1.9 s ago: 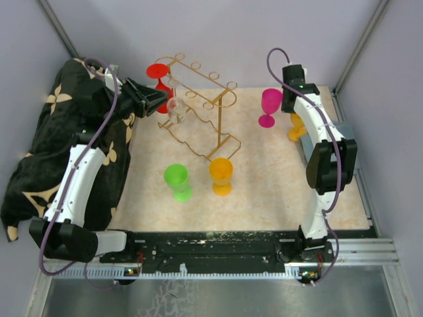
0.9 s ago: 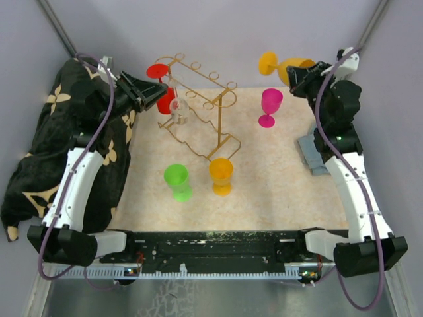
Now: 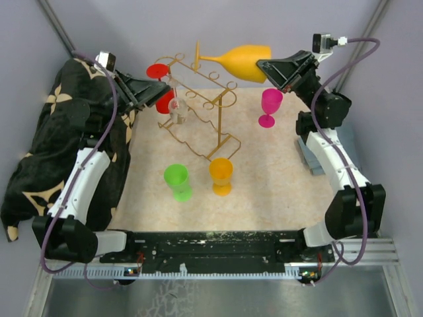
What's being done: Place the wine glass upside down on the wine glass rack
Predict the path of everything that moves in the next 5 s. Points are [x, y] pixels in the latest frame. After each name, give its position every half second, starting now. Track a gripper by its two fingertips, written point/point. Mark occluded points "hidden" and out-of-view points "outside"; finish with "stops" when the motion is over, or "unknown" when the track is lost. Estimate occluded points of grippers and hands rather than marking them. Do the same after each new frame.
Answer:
orange plastic wine glass: [239, 63] [208, 82] [204, 83] [194, 86] [187, 84] [181, 76] [170, 73] [163, 91] [170, 103] [177, 111] [182, 111]
robot's left gripper: [170, 86]/[166, 83] [168, 89]/[160, 87] [167, 92]/[158, 91] [159, 94]/[159, 94] [155, 90]/[155, 90] [155, 81]/[155, 81] [154, 75]/[154, 75] [152, 87]/[152, 87] [162, 101]/[162, 101] [170, 101]/[170, 101] [177, 99]/[177, 99]
robot's right gripper: [257, 60]/[256, 60] [230, 77]/[230, 77] [226, 79]/[225, 79] [221, 80]/[220, 80] [223, 80]/[215, 80] [248, 75]/[242, 74] [246, 79]/[244, 77] [246, 81]/[246, 80] [246, 83]/[246, 82] stops

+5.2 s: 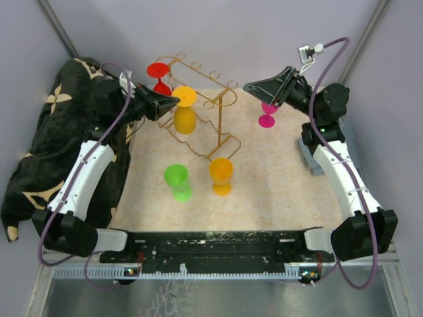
orange plastic wine glass: [184, 111] [190, 107] [194, 107] [192, 105] [188, 106] [189, 107] [188, 107] [185, 106] [187, 106] [189, 102] [193, 106]
robot's left gripper: [179, 100]/[179, 100] [184, 95]/[184, 95] [189, 97]/[189, 97] [186, 95]/[186, 95] [183, 94]/[183, 94] [184, 96]/[184, 96] [185, 96]/[185, 96] [181, 94]/[181, 94] [182, 94]/[182, 94] [185, 90]/[185, 90] [190, 92]/[191, 92]

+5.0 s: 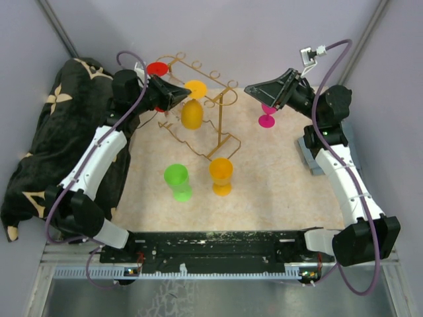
orange plastic wine glass: [193, 106] [191, 115] [194, 113] stops
pink plastic wine glass: [270, 106] [270, 106] [270, 106] [270, 106] [270, 106] [270, 106] [270, 107] [271, 107] [276, 97] [274, 71] [257, 64]
robot's left gripper: [190, 92]/[191, 92] [188, 96]/[191, 89] [187, 102]/[190, 94] [179, 107]/[183, 101] [165, 108]/[171, 104] [158, 110]/[166, 106] [158, 111]/[166, 107] [159, 112]/[167, 107] [161, 108]/[169, 104] [171, 101]/[177, 98] [184, 97]/[187, 93]
robot's right gripper: [246, 87]/[247, 86] [246, 87]/[247, 86] [246, 89]/[247, 88] [256, 77]/[263, 78] [269, 96]/[279, 97] [276, 92]/[287, 93] [278, 102]/[287, 103] [282, 103]/[282, 103] [290, 93]/[291, 93] [292, 75]/[292, 75] [273, 59]/[273, 59]

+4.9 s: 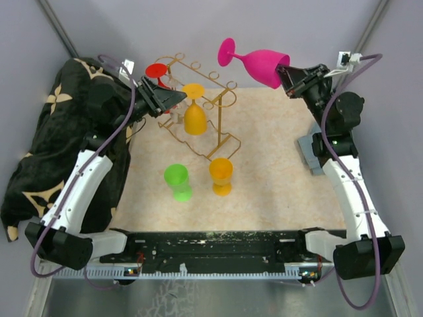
orange plastic wine glass: [194, 112] [194, 112] [194, 112] [194, 112] [194, 112] [194, 112] [194, 112] [194, 112] [194, 112] [195, 108] [195, 104]
pink plastic wine glass: [259, 65] [250, 61] [245, 74] [226, 87] [212, 90] [202, 91] [187, 88] [183, 103] [185, 126] [190, 124] [196, 120]
robot's left gripper: [182, 98]/[186, 94] [186, 90]/[186, 87] [186, 90]/[178, 88] [180, 95]/[169, 94] [174, 100]/[172, 100] [169, 99]/[169, 99] [159, 97]/[159, 97] [167, 104]/[167, 104] [175, 123]/[175, 123] [186, 118]/[186, 118] [190, 110]/[190, 110]
robot's right gripper: [278, 64]/[278, 64] [260, 57]/[259, 57] [248, 70]/[248, 70] [229, 81]/[228, 81] [216, 84]/[216, 84] [216, 86]/[211, 86] [239, 79]/[235, 78] [247, 78]/[248, 75] [247, 79]/[249, 77] [250, 81]/[252, 80] [251, 85]/[254, 83]

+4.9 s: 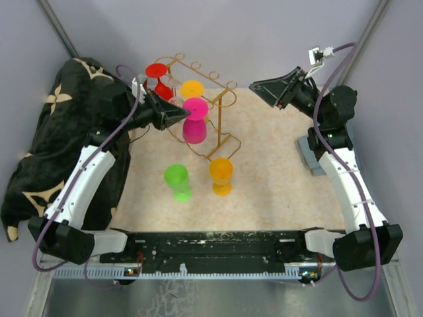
orange plastic wine glass: [195, 104] [194, 101] [192, 100] [191, 107] [190, 115] [191, 114] stops
pink plastic wine glass: [195, 121] [199, 116] [204, 114] [207, 119] [211, 125] stops
robot's left gripper: [189, 112]/[189, 112] [194, 107]/[194, 107] [201, 106]/[201, 106] [204, 107]/[204, 107] [206, 109]/[207, 106] [204, 111]/[208, 105] [198, 108]/[202, 102] [185, 106]/[191, 102] [182, 108]/[187, 104] stops
robot's right gripper: [251, 84]/[254, 82] [251, 86]/[253, 85] [251, 86]/[254, 85] [250, 88]/[253, 86] [250, 88]/[253, 87] [250, 90]/[253, 89] [251, 106]/[256, 107] [234, 149]/[241, 148] [231, 169]/[238, 167] [226, 165]/[233, 164] [226, 164]/[233, 163]

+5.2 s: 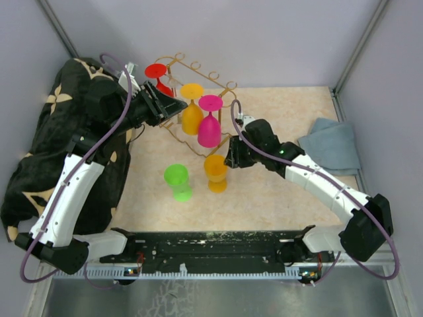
orange plastic wine glass: [216, 172] [217, 174] [218, 175] [228, 172] [265, 138] [274, 95] [269, 55] [238, 41] [234, 53] [236, 70] [235, 73]
robot's left gripper: [181, 109]/[187, 105] [181, 110]/[187, 105] [181, 110]/[187, 105] [181, 110]/[186, 105] [184, 112]/[189, 108] [186, 111]/[190, 107] [191, 108]/[194, 104] [192, 102]/[193, 99] [188, 97]/[187, 95] [192, 89]/[180, 84] [180, 89]/[162, 89]
robot's right gripper: [225, 162]/[232, 161] [220, 167]/[227, 165] [226, 164]/[227, 164] [240, 161]/[240, 161] [279, 134]/[280, 134] [300, 96]/[301, 96] [296, 66]/[296, 66] [267, 43]/[267, 43] [258, 48]/[258, 48] [249, 65]/[249, 65] [246, 66]/[246, 66]

